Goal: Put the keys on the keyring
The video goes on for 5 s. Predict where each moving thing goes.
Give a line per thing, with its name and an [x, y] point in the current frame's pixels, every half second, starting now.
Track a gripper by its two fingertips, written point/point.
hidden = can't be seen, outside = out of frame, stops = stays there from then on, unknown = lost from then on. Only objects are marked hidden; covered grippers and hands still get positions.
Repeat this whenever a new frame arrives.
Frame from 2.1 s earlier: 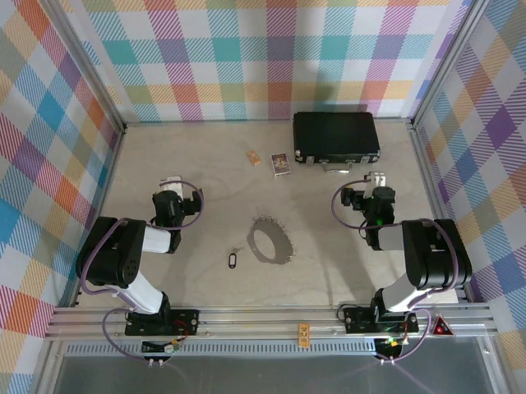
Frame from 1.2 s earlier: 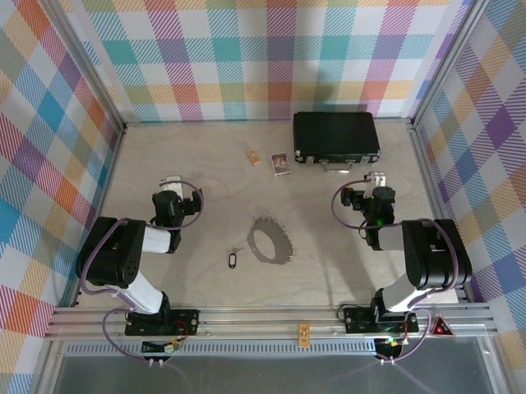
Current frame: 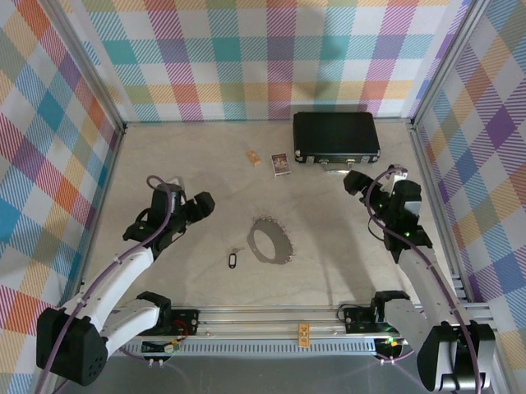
metal keyring plate with small rings: [270, 240] [270, 240] [270, 240] [270, 240] [270, 240] [270, 240] [270, 236] [270, 229] [276, 217] [284, 205] [287, 196]
robot's left gripper: [189, 209]/[209, 200] [219, 228]/[234, 225] [242, 224]/[250, 223] [249, 225]/[256, 224] [253, 220]/[257, 220] [253, 220]/[255, 220] [254, 220]/[256, 219] [258, 210]/[258, 210] [267, 171]/[267, 171] [279, 186]/[279, 186] [281, 195]/[281, 195]
robot's right gripper: [349, 173]/[370, 184] [306, 202]/[329, 203] [306, 208]/[330, 209] [306, 209]/[331, 210] [306, 210]/[331, 210] [306, 210]/[330, 210] [306, 210]/[330, 211] [306, 210]/[330, 210] [306, 198]/[330, 193] [304, 195]/[317, 189] [296, 202]/[304, 196]

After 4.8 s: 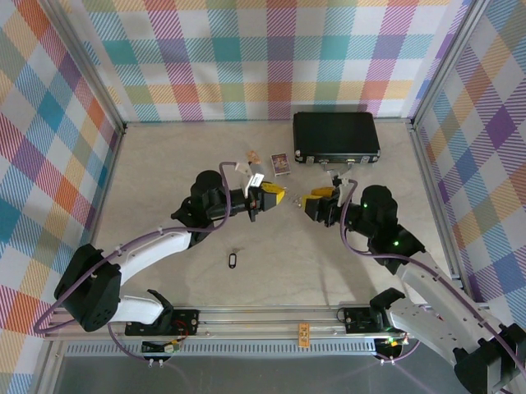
metal keyring plate with small rings: [289, 197] [283, 196] [273, 208] [267, 201] [262, 203] [269, 210] [273, 216] [271, 214] [272, 211] [275, 209] [276, 209]
robot's left gripper: [283, 191]/[283, 191] [280, 191]/[280, 191] [271, 189]/[271, 189] [270, 195]/[270, 195] [267, 195]/[267, 195] [271, 200]/[271, 200] [271, 201]/[271, 202] [272, 202]/[272, 202] [271, 195]/[271, 195] [268, 190]/[268, 190] [270, 190]/[270, 190]
robot's right gripper: [303, 198]/[311, 193] [290, 208]/[296, 203] [283, 215]/[290, 208] [292, 208]/[304, 200] [298, 206]/[313, 197] [300, 205]/[315, 196] [300, 205]/[315, 196] [298, 206]/[312, 198] [291, 203]/[301, 196] [279, 197]/[286, 190] [278, 199]/[283, 192]

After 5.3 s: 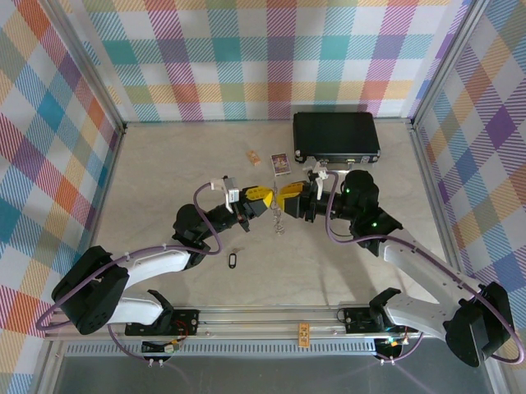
metal keyring plate with small rings: [276, 209] [273, 207] [271, 208] [275, 212] [276, 216] [276, 219] [276, 222] [276, 225] [279, 224] [276, 217] [275, 215]
robot's left gripper: [271, 191]/[271, 191] [272, 192]/[272, 192] [271, 189]/[272, 190] [256, 184]/[260, 192] [261, 203]/[264, 211] [270, 214]/[273, 224] [270, 215]/[272, 223] [272, 218]/[273, 221] [274, 216]/[274, 216] [274, 203]/[274, 203] [275, 201]/[275, 201]
robot's right gripper: [277, 198]/[280, 193] [275, 195]/[277, 192] [275, 192]/[275, 192] [274, 200]/[274, 200] [280, 213]/[281, 212] [278, 218]/[278, 218] [277, 219]/[277, 219] [276, 220]/[276, 220] [283, 217]/[286, 208] [290, 203]/[296, 196] [283, 203]/[285, 196]

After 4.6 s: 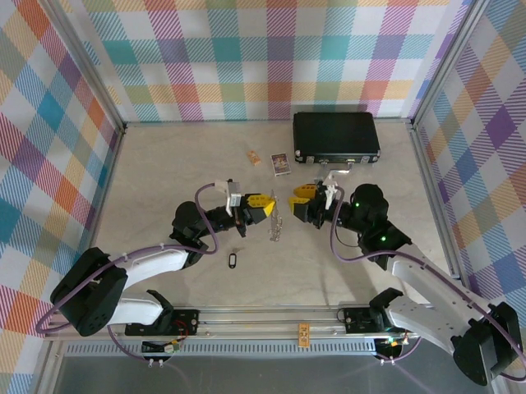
metal keyring plate with small rings: [275, 216] [275, 214] [279, 216] [279, 217] [277, 219] [277, 218] [277, 216] [279, 219] [257, 205] [231, 196] [202, 195]
robot's left gripper: [274, 202]/[274, 202] [275, 201]/[275, 201] [276, 202]/[276, 203] [276, 201]/[277, 206] [277, 201]/[278, 207] [274, 199]/[275, 204] [275, 201]/[276, 205] [276, 203]/[276, 203] [253, 188]/[253, 188] [221, 178]/[222, 178] [196, 175]/[196, 175]
robot's right gripper: [288, 200]/[294, 193] [282, 203]/[284, 197] [279, 203]/[280, 199] [279, 204]/[279, 203] [279, 206]/[279, 206] [280, 206]/[280, 206] [280, 206]/[280, 206] [280, 206]/[280, 203] [284, 205]/[291, 197] [259, 235]/[266, 231] [232, 247]/[240, 244]

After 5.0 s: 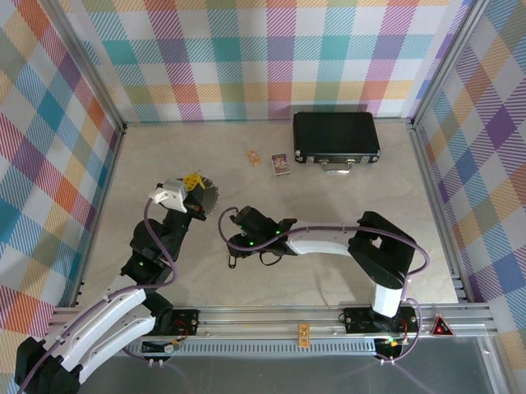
metal keyring plate with small rings: [202, 195] [200, 194] [204, 195] [215, 197] [238, 200] [238, 207] [241, 209] [243, 208] [234, 210] stops
key with black tag: [233, 258] [233, 258] [240, 254] [258, 241] [302, 220] [313, 236] [317, 245] [317, 250] [308, 255] [300, 252] [297, 249]
robot's left gripper: [196, 175]/[196, 175] [195, 176]/[195, 176] [196, 176]/[196, 176] [209, 179]/[209, 179] [233, 183]/[233, 183] [233, 190]/[233, 190] [237, 193]/[237, 193] [236, 193]/[237, 193] [231, 194]/[231, 194] stops
robot's right gripper: [232, 247]/[239, 244] [231, 252]/[239, 250] [235, 250]/[235, 250] [263, 234]/[263, 234] [306, 200]/[307, 200] [314, 229]/[314, 229] [320, 241]/[320, 241] [321, 245]/[321, 245] [309, 249]/[309, 249] [298, 243]/[298, 243] [291, 243]/[296, 240]

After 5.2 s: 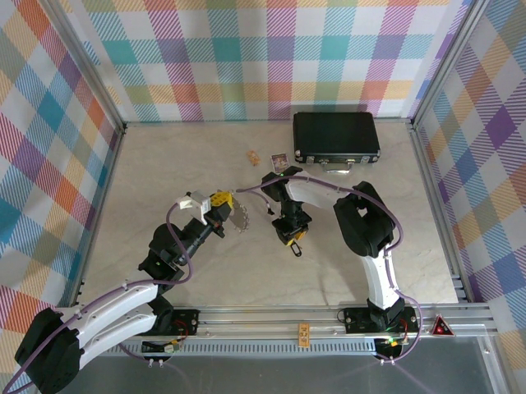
robot's right gripper: [290, 243]/[297, 239] [284, 234]/[291, 230] [286, 238]/[292, 234] [290, 239]/[296, 236] [292, 247]/[297, 244] [288, 239]/[292, 237] [290, 244]/[293, 242] [290, 242]/[293, 240] [289, 239]/[291, 238] [291, 240]/[291, 240] [291, 233]/[291, 233]

